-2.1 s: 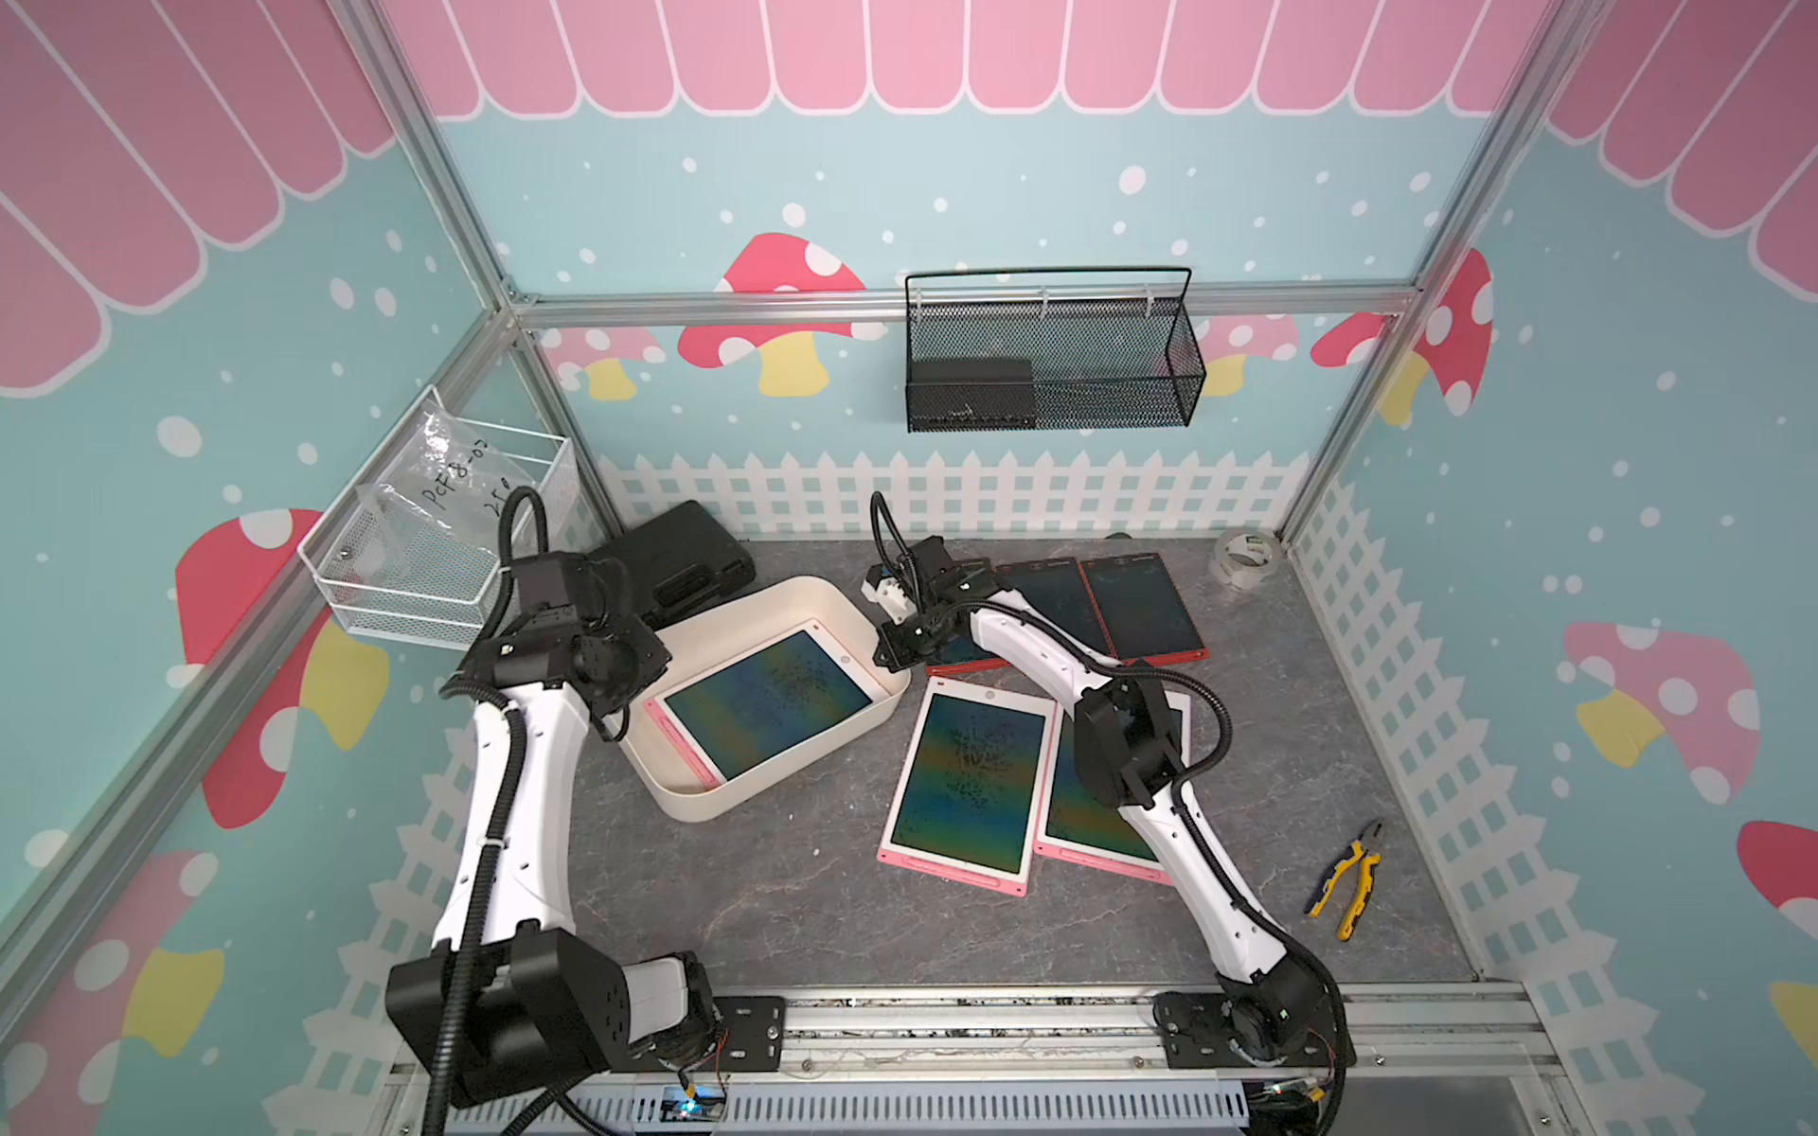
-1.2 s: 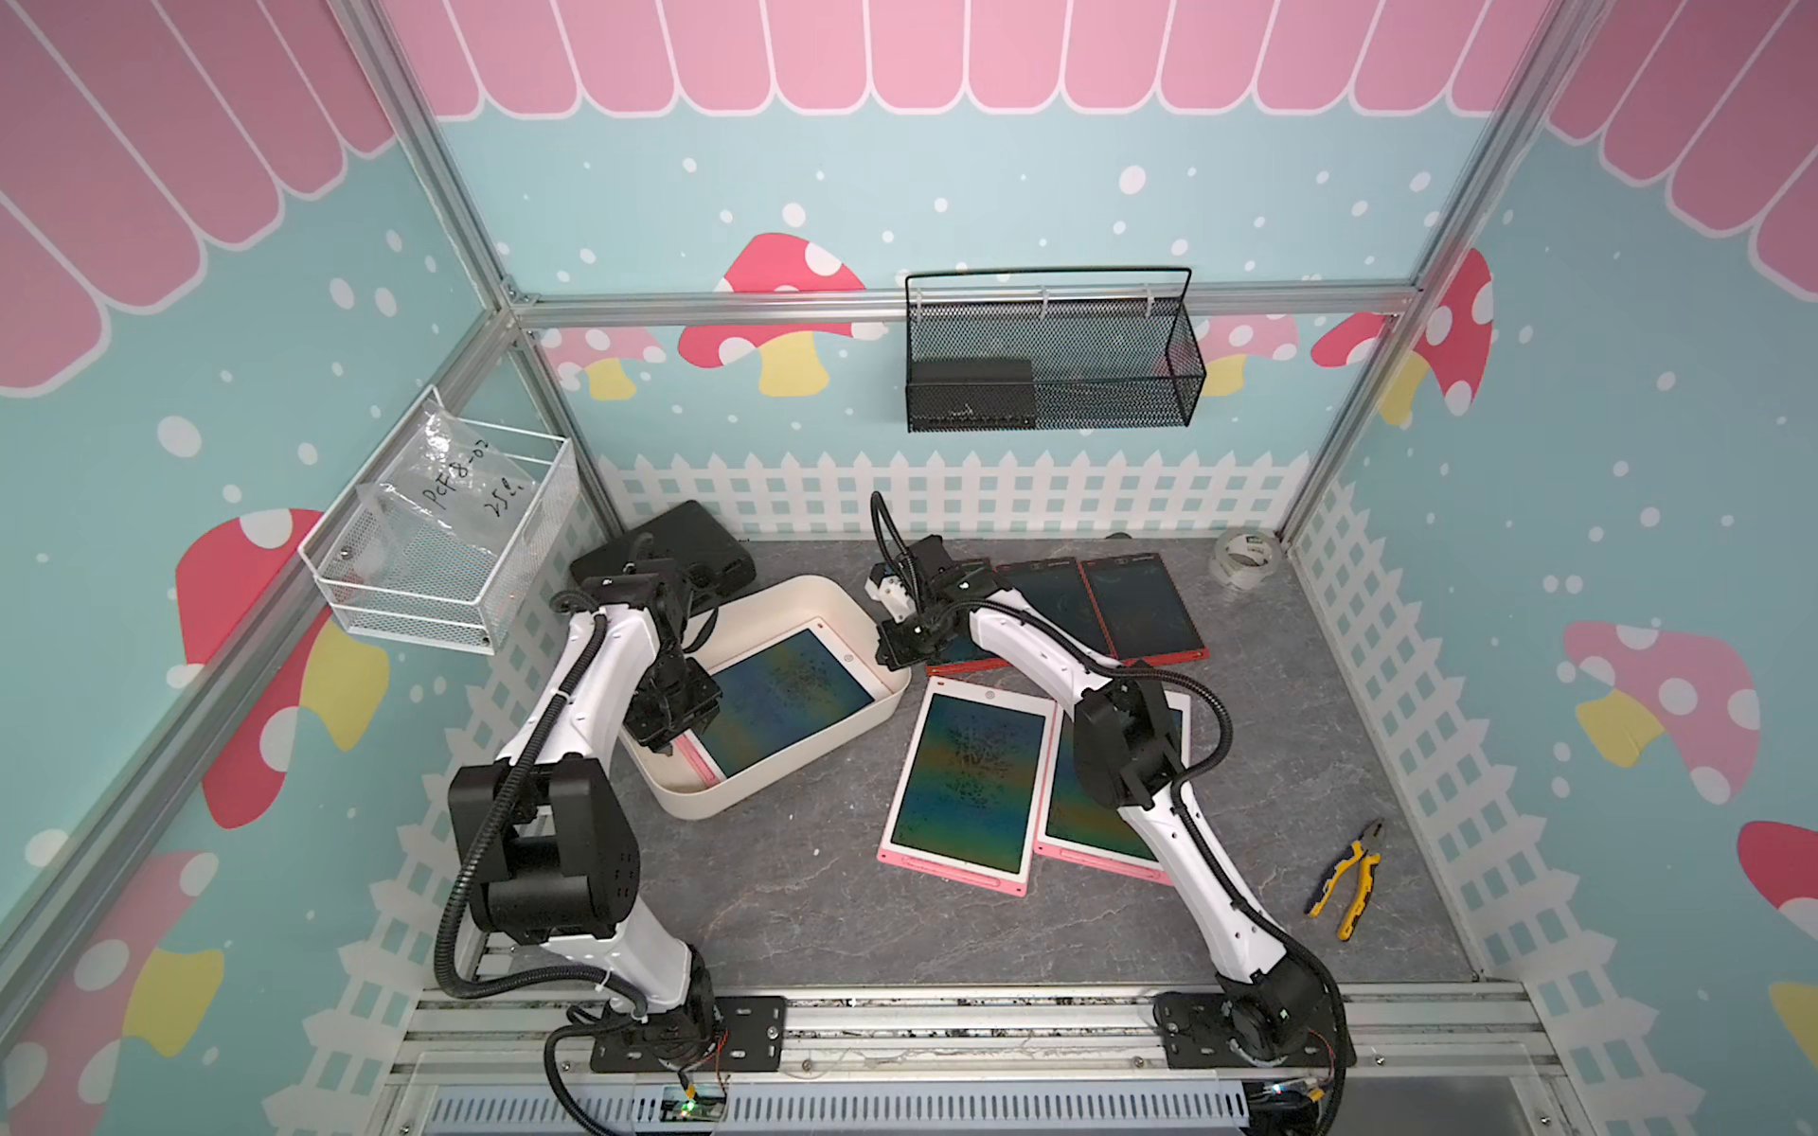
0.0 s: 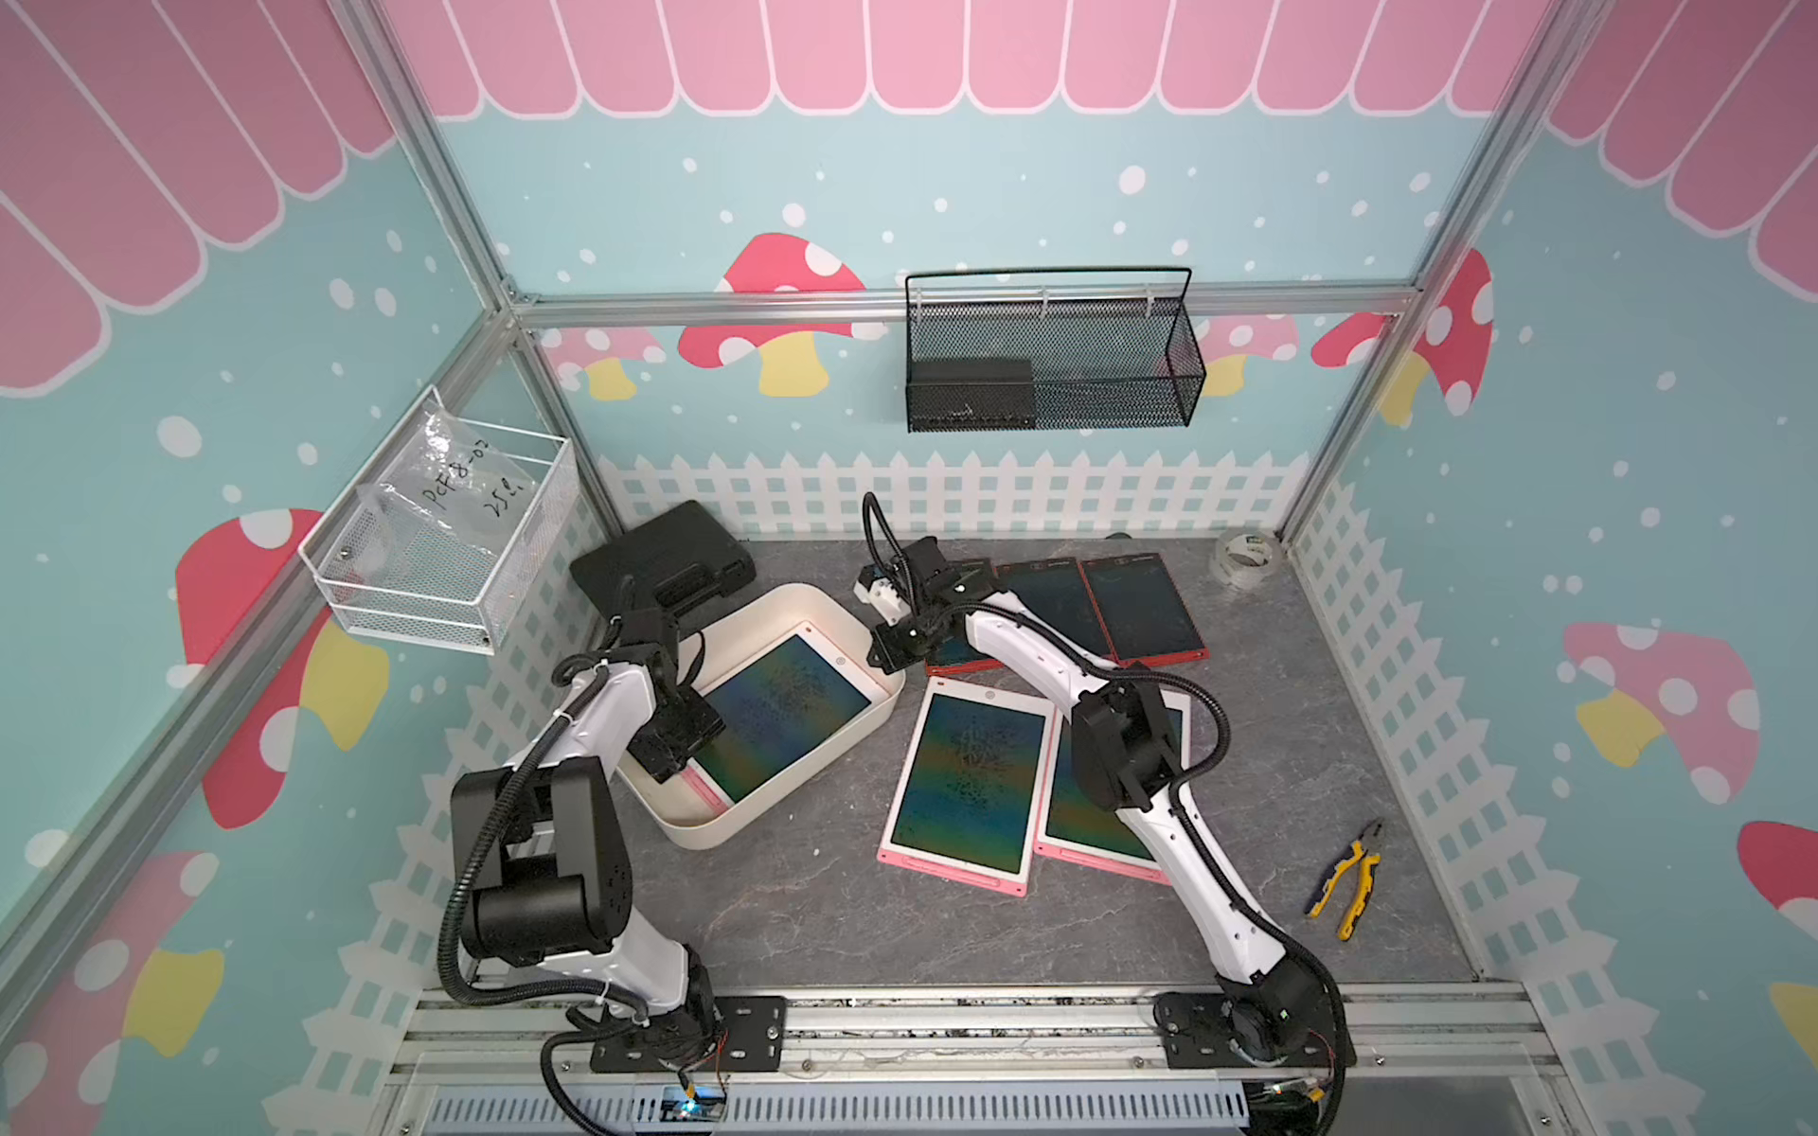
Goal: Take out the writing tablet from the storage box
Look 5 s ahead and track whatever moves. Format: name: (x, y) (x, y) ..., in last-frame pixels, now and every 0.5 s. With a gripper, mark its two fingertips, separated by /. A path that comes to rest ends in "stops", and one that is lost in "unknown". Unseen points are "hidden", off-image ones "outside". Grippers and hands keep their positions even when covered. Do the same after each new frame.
pink writing tablet: (773, 716) (778, 701) (781, 694) (777, 686) (773, 680) (768, 674) (765, 671) (758, 670) (750, 656) (780, 619) (849, 589)
robot's left gripper: (677, 768)/(708, 740) (689, 751)/(713, 727) (691, 735)/(711, 711) (689, 715)/(705, 694) (715, 694)/(726, 679) (724, 683)/(729, 677) (726, 667)/(727, 665) (722, 665)/(723, 664) (712, 660)/(714, 658) (728, 608)/(729, 607) (820, 580)/(821, 579)
robot's right gripper: (871, 661)/(873, 660) (878, 655)/(880, 654) (882, 652)/(884, 651) (884, 651)/(885, 651) (882, 652)/(883, 652) (876, 657)/(878, 657) (854, 663)/(873, 657) (859, 645)/(893, 635) (897, 590)/(933, 582) (935, 596)/(964, 600) (956, 619)/(973, 634)

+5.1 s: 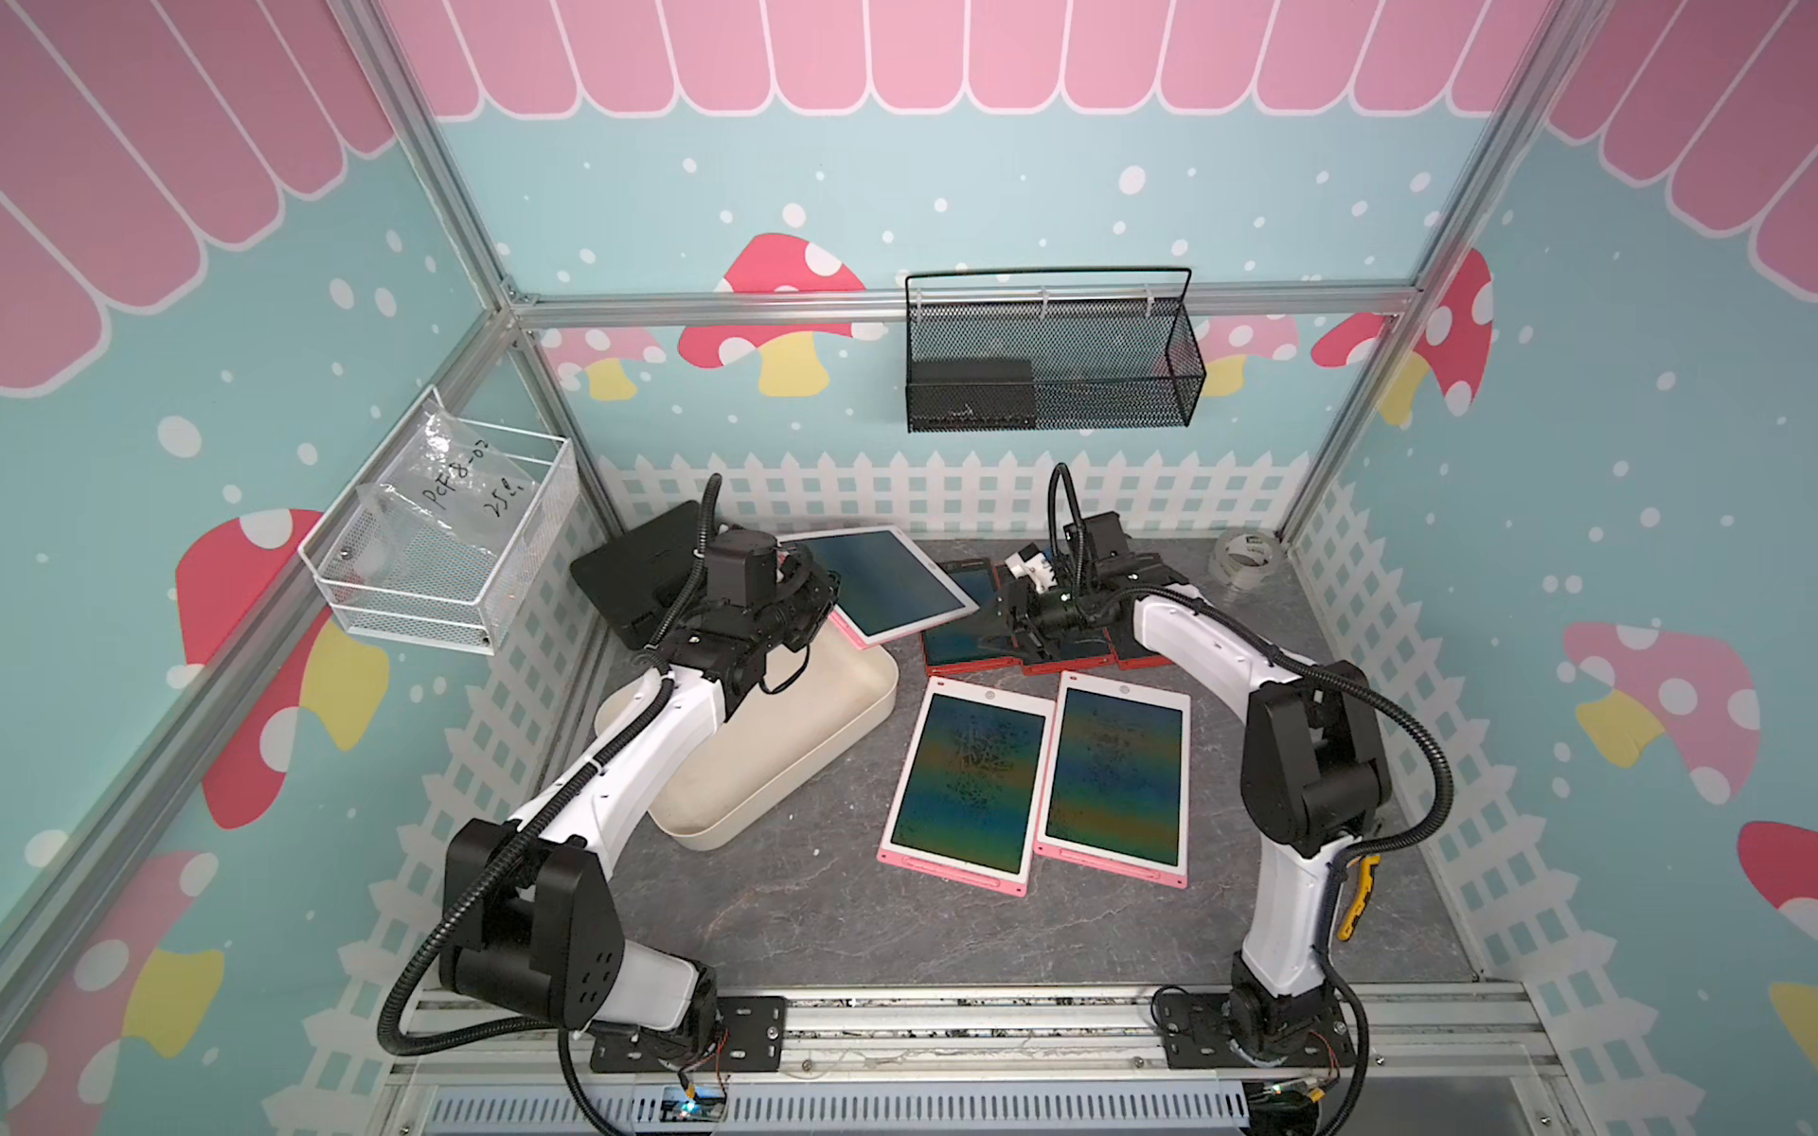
pink writing tablet: (869, 582) (892, 567) (898, 560) (898, 556) (898, 553) (903, 548) (914, 550) (926, 557) (939, 563) (956, 572) (1008, 577)
robot's left gripper: (837, 577)/(838, 576) (862, 567)/(863, 565) (861, 556)/(862, 554) (865, 555)/(866, 553) (863, 560)/(864, 559) (865, 560)/(866, 558) (882, 595)/(887, 580) (896, 613)/(904, 594) (881, 634)/(894, 613) (875, 641)/(887, 626) (888, 713)/(898, 705)
robot's right gripper: (965, 626)/(980, 643) (967, 599)/(977, 623) (966, 598)/(976, 621) (958, 572)/(965, 593) (956, 566)/(961, 584) (953, 547)/(956, 562) (962, 531)/(963, 538) (972, 543)/(973, 548) (989, 541)/(989, 545) (1001, 547)/(1002, 549) (1049, 557)/(1050, 559)

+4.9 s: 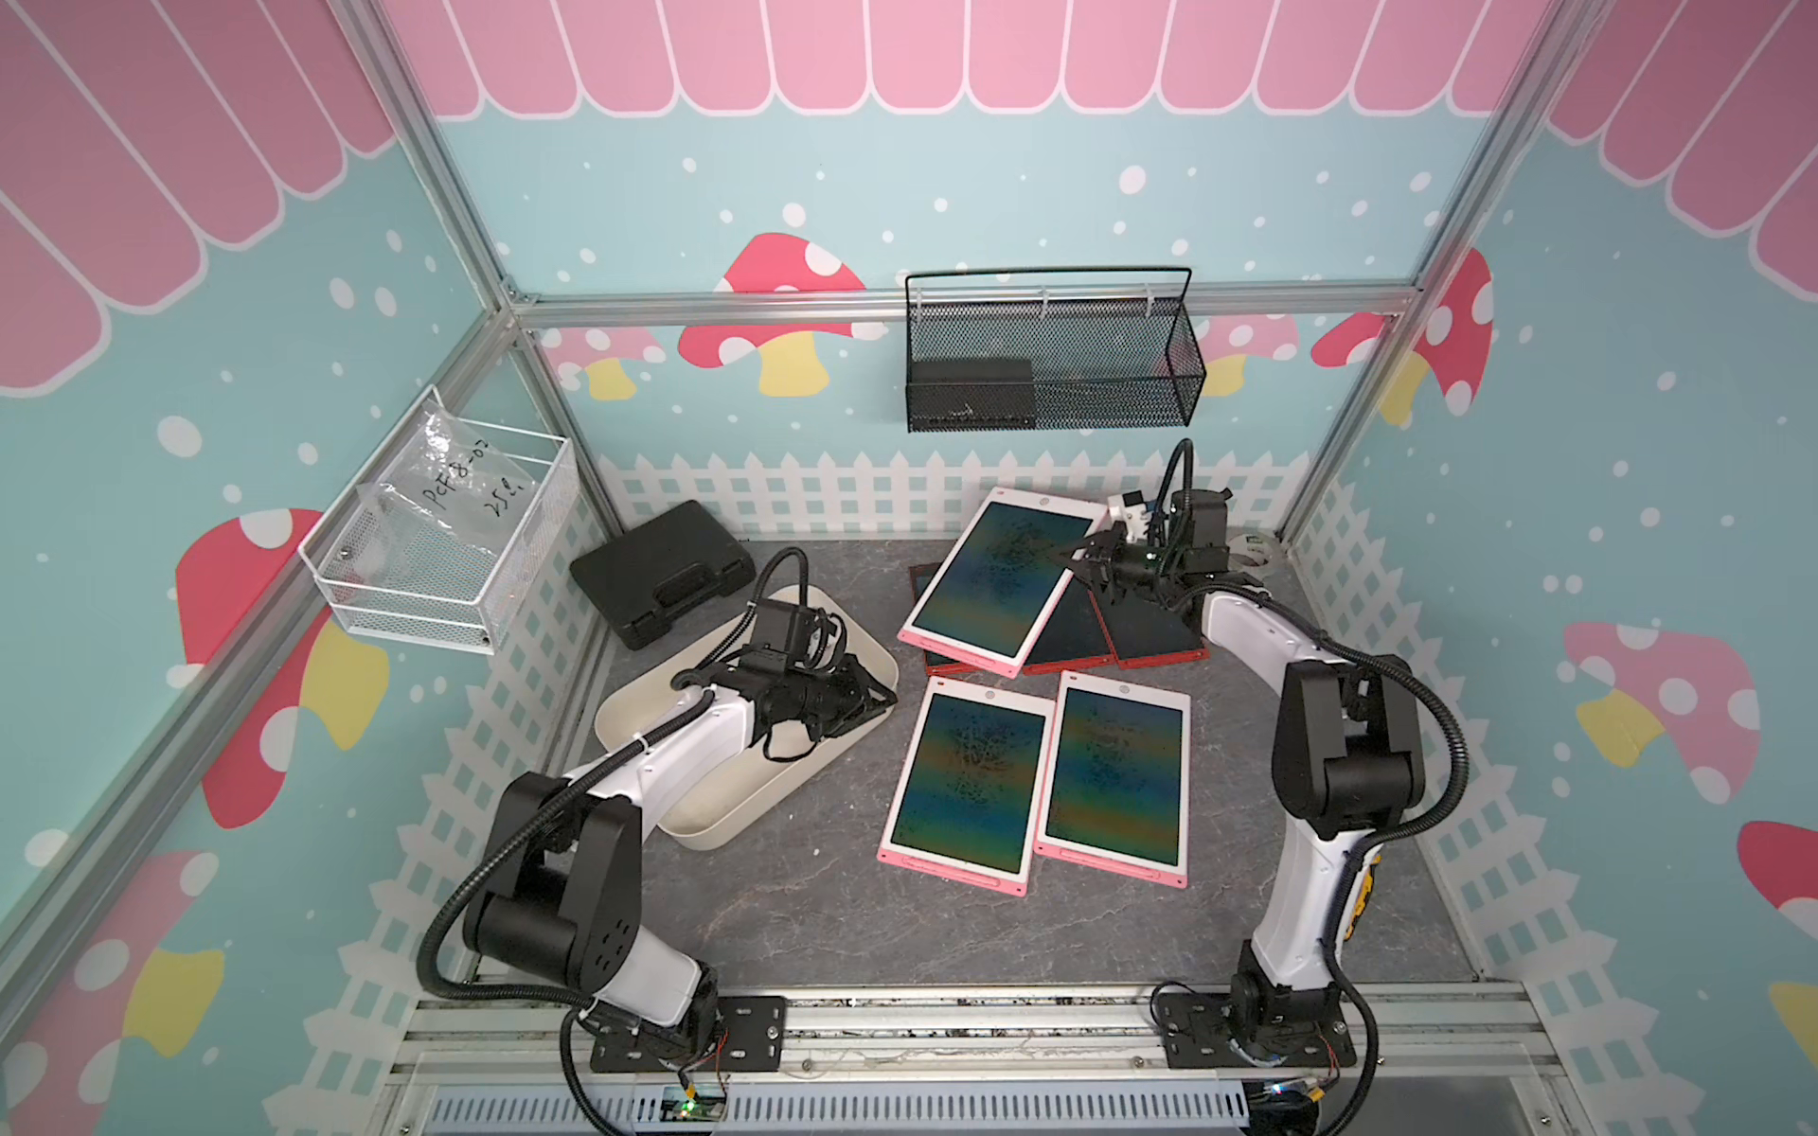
pink writing tablet: (1003, 577) (1040, 579) (1034, 589) (994, 593) (931, 643) (876, 711) (841, 743) (822, 757) (811, 768) (800, 777) (798, 782)
cream storage box: (750, 716) (745, 716) (725, 723) (671, 745) (615, 768) (579, 793) (574, 801) stops
robot's left gripper: (886, 707)/(895, 699) (918, 703)/(928, 697) (916, 676)/(923, 672) (850, 664)/(856, 660) (781, 679)/(787, 674) (745, 679)/(753, 671) (786, 666)/(796, 658) (776, 699)/(789, 690) (762, 714)/(776, 706) (754, 730)/(768, 723) (746, 735)/(760, 727)
robot's right gripper: (1049, 553)/(1050, 555) (1086, 556)/(1087, 558) (1087, 565)/(1088, 567) (1038, 559)/(1039, 561) (967, 597)/(968, 599) (902, 670)/(905, 672) (874, 699)/(876, 701) (860, 718)/(864, 721) (865, 744)/(882, 757) (847, 733)/(879, 755) (837, 738)/(876, 761)

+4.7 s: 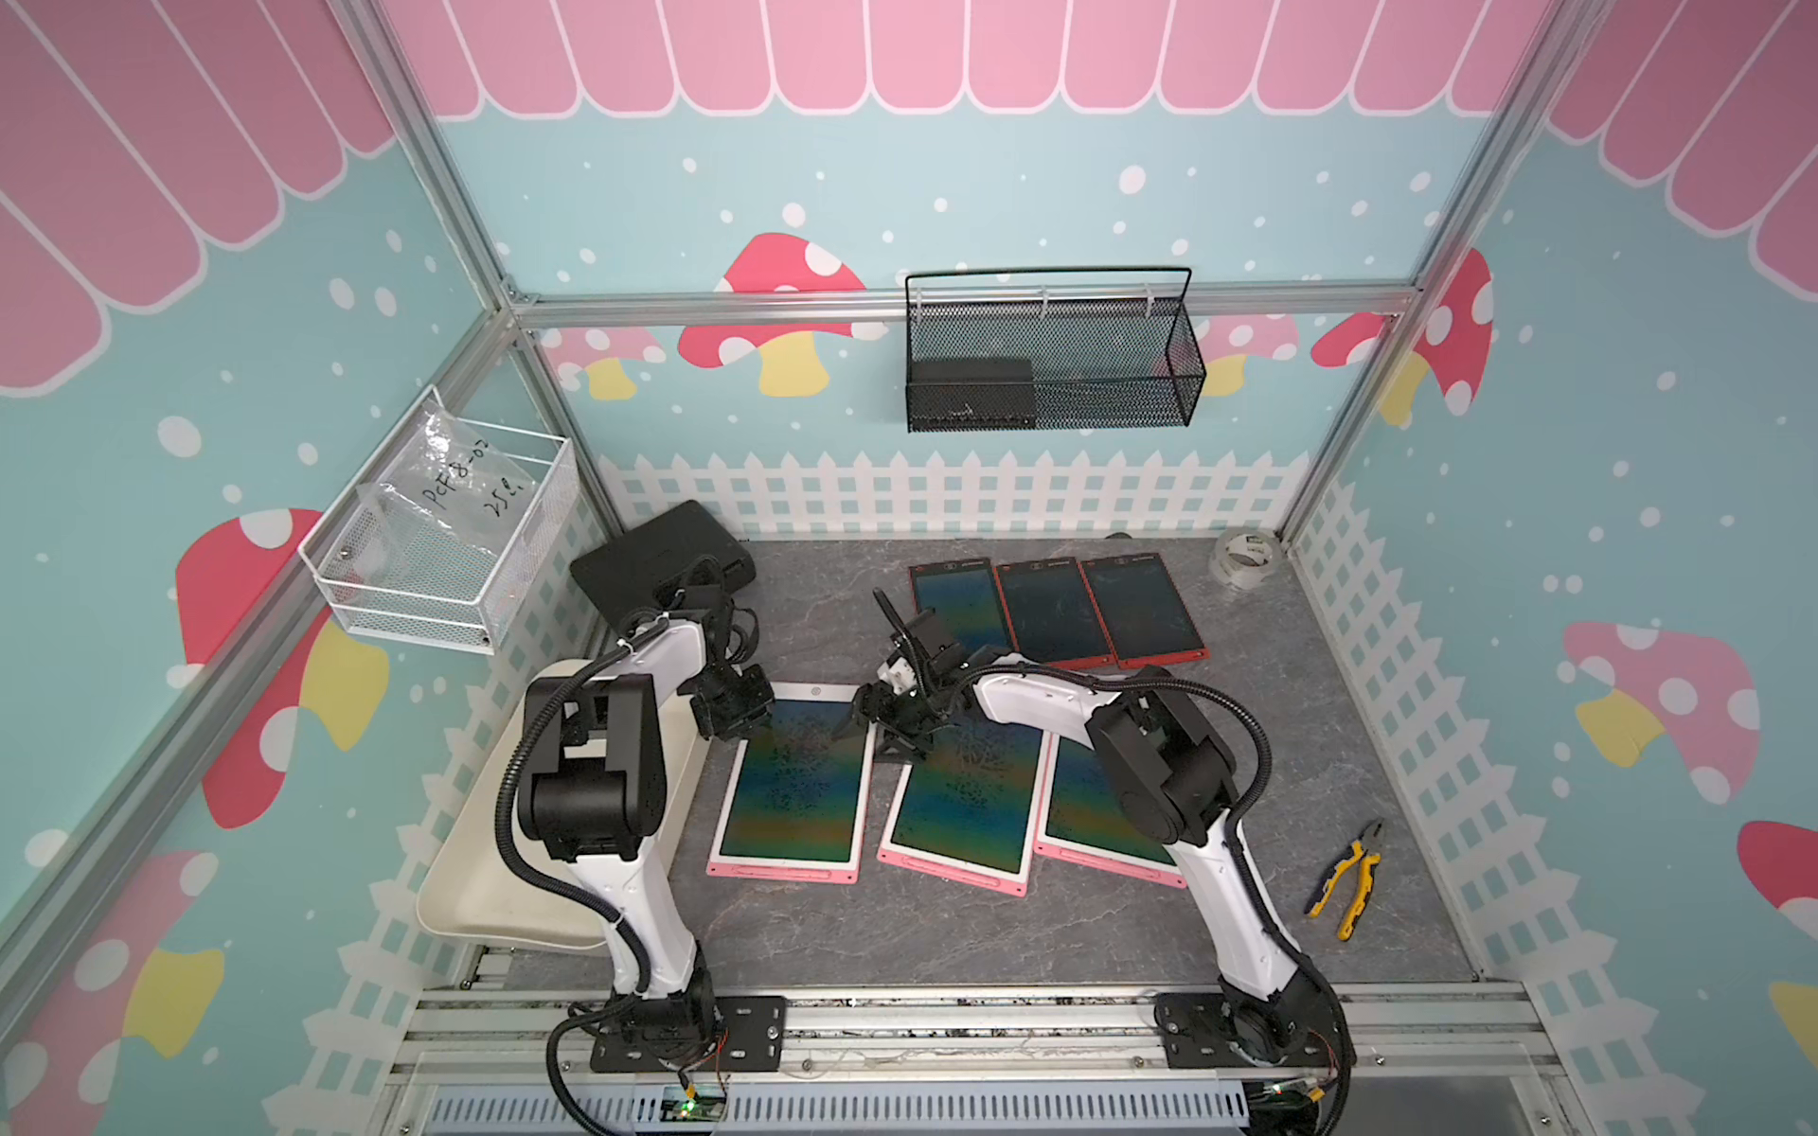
pink writing tablet: (795, 781) (800, 783) (805, 786) (824, 792) (852, 792) (865, 784) stops
pink writing tablet: (972, 784) (972, 784) (972, 784) (980, 786) (1001, 788) stops
pink writing tablet: (1116, 775) (1116, 775) (1116, 775) (1127, 777) (1149, 780) stops
robot's left gripper: (754, 735)/(768, 727) (733, 738)/(748, 729) (740, 743)/(755, 736) (765, 748)/(778, 741) (798, 749)/(810, 742) (811, 726)/(821, 719) (800, 720)/(819, 706) (719, 641)/(743, 624) (644, 645)/(677, 627) (666, 697)/(701, 682) (669, 684)/(734, 663)
robot's right gripper: (836, 736)/(873, 758) (838, 739)/(877, 762) (841, 739)/(883, 763) (859, 749)/(904, 770) (891, 752)/(938, 770) (900, 732)/(946, 747) (898, 699)/(952, 714) (954, 665)/(1016, 672) (1132, 657)/(1210, 669) (1191, 666)/(1272, 681) (1184, 698)/(1263, 703)

